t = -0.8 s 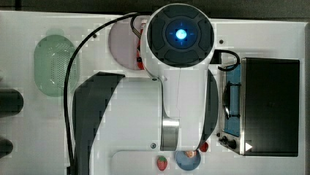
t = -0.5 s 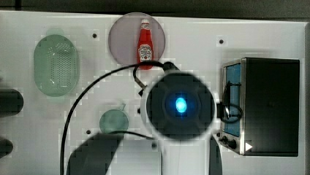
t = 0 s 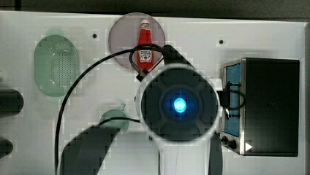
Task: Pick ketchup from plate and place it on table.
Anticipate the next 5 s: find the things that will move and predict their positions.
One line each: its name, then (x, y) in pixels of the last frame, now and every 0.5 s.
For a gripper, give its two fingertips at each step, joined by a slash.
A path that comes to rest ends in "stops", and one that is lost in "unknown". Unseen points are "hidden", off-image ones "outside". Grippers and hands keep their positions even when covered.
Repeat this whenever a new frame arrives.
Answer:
red ketchup bottle: (145, 46) (145, 46) (145, 46) (145, 46) hidden hidden hidden hidden hidden (167, 74) (165, 82)
gripper: (176, 107)/(152, 83) (167, 84)/(147, 66) (159, 75)/(140, 63) (157, 66)/(137, 62) (158, 53)/(138, 52) (155, 51)/(137, 50) (153, 47)/(140, 47) (153, 49)/(139, 49) (163, 42)/(146, 41) (179, 71)/(159, 68) (176, 107)/(160, 103)

